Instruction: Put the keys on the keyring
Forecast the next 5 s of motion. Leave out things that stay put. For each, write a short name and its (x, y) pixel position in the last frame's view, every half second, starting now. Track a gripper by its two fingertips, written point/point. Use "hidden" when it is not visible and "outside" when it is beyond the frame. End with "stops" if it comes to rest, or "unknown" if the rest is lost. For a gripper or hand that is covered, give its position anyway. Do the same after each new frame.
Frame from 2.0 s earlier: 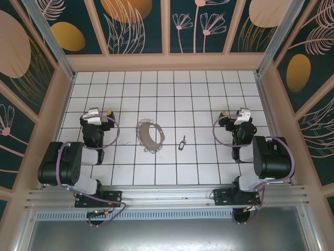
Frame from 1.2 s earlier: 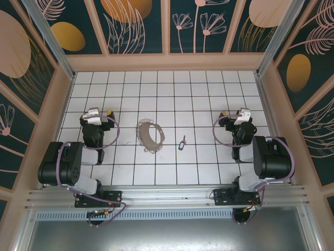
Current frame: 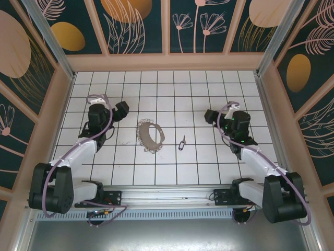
robot's left gripper: (112, 109)/(124, 104) (134, 115)/(144, 111) (147, 117)/(154, 117) (148, 116)/(153, 117) (148, 118)/(152, 119) (149, 120)/(153, 120) (149, 121)/(152, 122) (150, 122)/(152, 123) (150, 119)/(150, 119) (152, 109)/(153, 109) (150, 118)/(155, 119)
robot's right gripper: (208, 110)/(220, 114) (190, 127)/(202, 129) (188, 126)/(198, 128) (187, 124)/(196, 127) (186, 125)/(196, 127) (186, 125)/(196, 128) (186, 125)/(196, 128) (186, 125)/(196, 128) (184, 117)/(194, 120) (182, 107)/(191, 110) (182, 114)/(191, 117)

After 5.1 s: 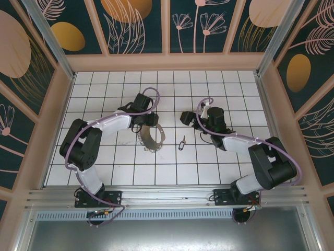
robot's right gripper: (181, 115)/(192, 118) (186, 111)/(198, 114) stops

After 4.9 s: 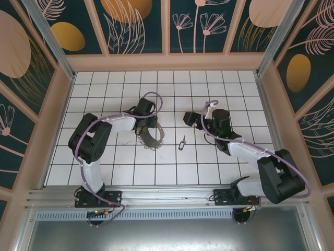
large metal keyring with small rings: (150, 134) (151, 134) (157, 125) (162, 115) (168, 105) (176, 104) (178, 109) (175, 110) (175, 109) (178, 108) (180, 107)
robot's left gripper: (148, 120)/(153, 121) (149, 120)/(152, 120) (153, 118)/(153, 118) (154, 109)/(154, 109) (163, 99)/(163, 99) (171, 93)/(171, 93) (174, 94)/(174, 94) (175, 94)/(176, 94) (176, 95)/(176, 95) (176, 90)/(177, 92) (167, 86)/(173, 91)
robot's right gripper: (185, 114)/(198, 117) (185, 114)/(198, 117) (185, 113)/(198, 116) (185, 106)/(197, 108) (187, 96)/(196, 96) (186, 91)/(191, 88) (184, 95)/(186, 91) (179, 97)/(181, 93) (178, 94)/(179, 92) (179, 95)/(179, 95) (183, 91)/(183, 91)

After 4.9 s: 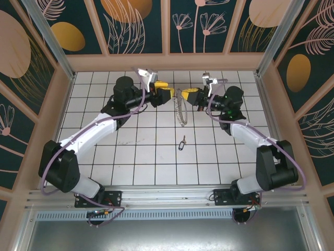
robot's left gripper: (167, 85)/(173, 90) (168, 90)/(171, 95) (172, 91)/(174, 94) (174, 89)/(175, 91) (175, 89)/(176, 91) (175, 91)/(175, 91) (175, 91)/(175, 91) (177, 91)/(177, 91) (179, 94)/(180, 94) stops
robot's right gripper: (183, 92)/(183, 92) (182, 86)/(182, 86) (182, 86)/(182, 86) (181, 87)/(181, 87) (178, 88)/(178, 88) (178, 88)/(178, 88) (178, 88)/(178, 88) (178, 88)/(180, 87) (191, 84)/(195, 83) (191, 93)/(194, 91) (188, 95)/(190, 94)

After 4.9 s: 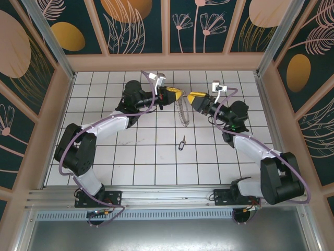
large metal keyring with small rings: (183, 109) (182, 108) (181, 108) (181, 108) (179, 107) (179, 106) (179, 104) (178, 104) stops
robot's left gripper: (180, 92)/(180, 93) (180, 92)/(180, 93) (181, 93)/(181, 93) (179, 91)/(180, 93) (174, 81)/(177, 87) (172, 84)/(175, 91) (173, 87)/(174, 93) (174, 87)/(174, 93) stops
robot's right gripper: (189, 95)/(190, 94) (185, 94)/(187, 92) (184, 93)/(185, 92) (183, 91)/(183, 91) (184, 89)/(184, 89) (183, 89)/(183, 89) (184, 86)/(184, 86) (181, 87)/(181, 87) stops

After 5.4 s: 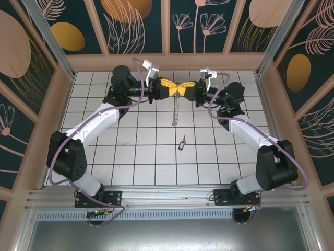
large metal keyring with small rings: (176, 105) (175, 107) (176, 107) (176, 107) (169, 106) (166, 106) (164, 107) stops
robot's left gripper: (176, 87)/(176, 89) (176, 88)/(176, 88) (176, 89)/(176, 89) (175, 92)/(175, 92) (169, 91)/(169, 91) (162, 90)/(162, 90) (159, 93)/(159, 93) stops
robot's right gripper: (178, 87)/(178, 87) (179, 87)/(179, 87) (179, 87)/(179, 87) (183, 84)/(185, 79) (199, 89)/(206, 89) (189, 123)/(196, 125) (181, 138)/(188, 139) (181, 137)/(187, 137) (182, 142)/(186, 141) (183, 142)/(186, 142) (183, 141)/(183, 141)

